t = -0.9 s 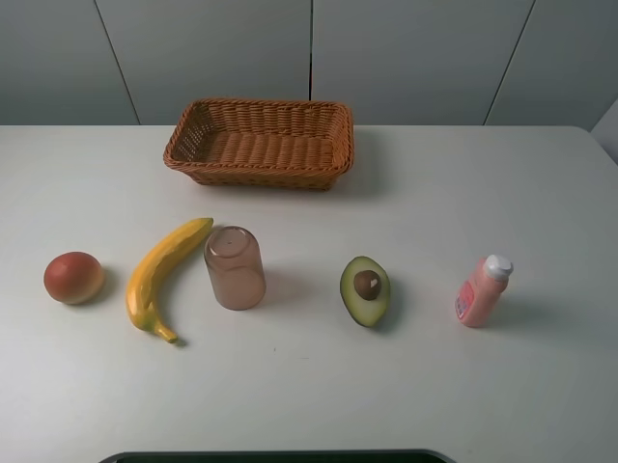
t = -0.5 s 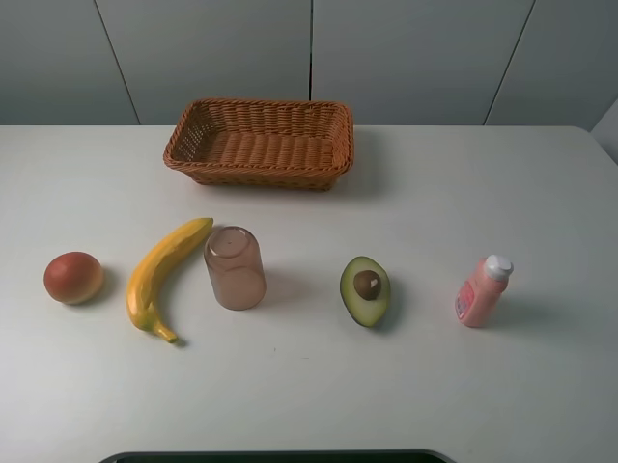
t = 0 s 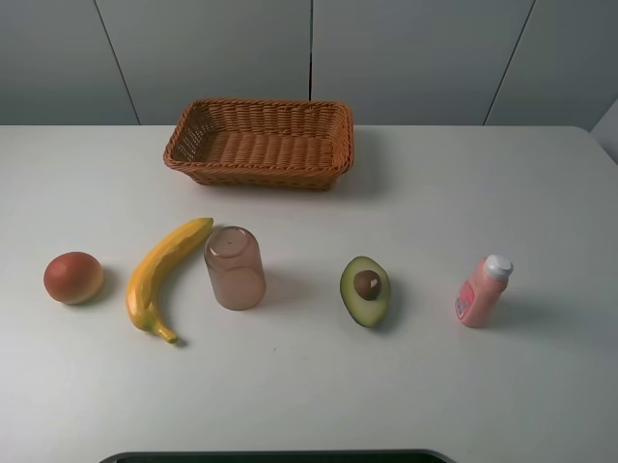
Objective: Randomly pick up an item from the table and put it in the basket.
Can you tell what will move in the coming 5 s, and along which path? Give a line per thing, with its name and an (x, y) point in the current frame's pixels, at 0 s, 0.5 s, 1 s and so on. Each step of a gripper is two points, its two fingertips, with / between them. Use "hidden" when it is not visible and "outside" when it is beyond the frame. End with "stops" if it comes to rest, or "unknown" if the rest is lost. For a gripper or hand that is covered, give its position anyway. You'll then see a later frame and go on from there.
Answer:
avocado half: (365, 291) (365, 291) (365, 291) (365, 291) (365, 291) (365, 291) (365, 291) (365, 291) (362, 293) (361, 293) (357, 226)
black robot gripper: outside outside outside (387, 98)/(465, 84) (344, 176)/(420, 166) (336, 262)/(412, 253) (325, 289)/(399, 281) (323, 302)/(396, 296) (333, 306)/(387, 301) (335, 307)/(384, 302) (328, 240)/(380, 235)

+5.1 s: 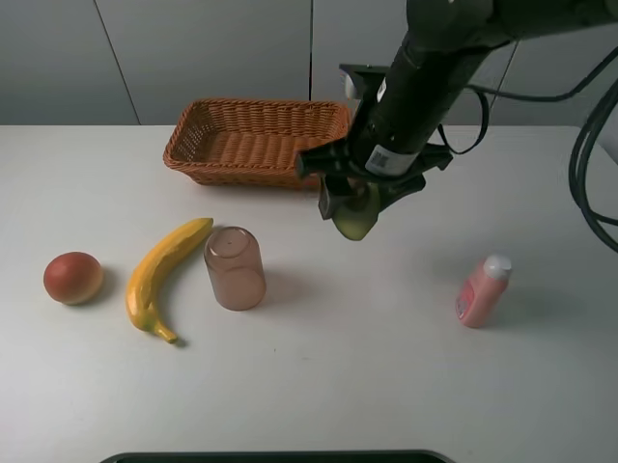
avocado half: (355, 204) (347, 27) (296, 77) (283, 133) (284, 129) (284, 141) (293, 142) stops
black robot gripper: (325, 218)/(379, 212) (314, 38)/(371, 25) (270, 82)/(315, 74) (259, 138)/(303, 130) (252, 138)/(315, 126) (254, 88)/(318, 70) outside outside outside outside outside

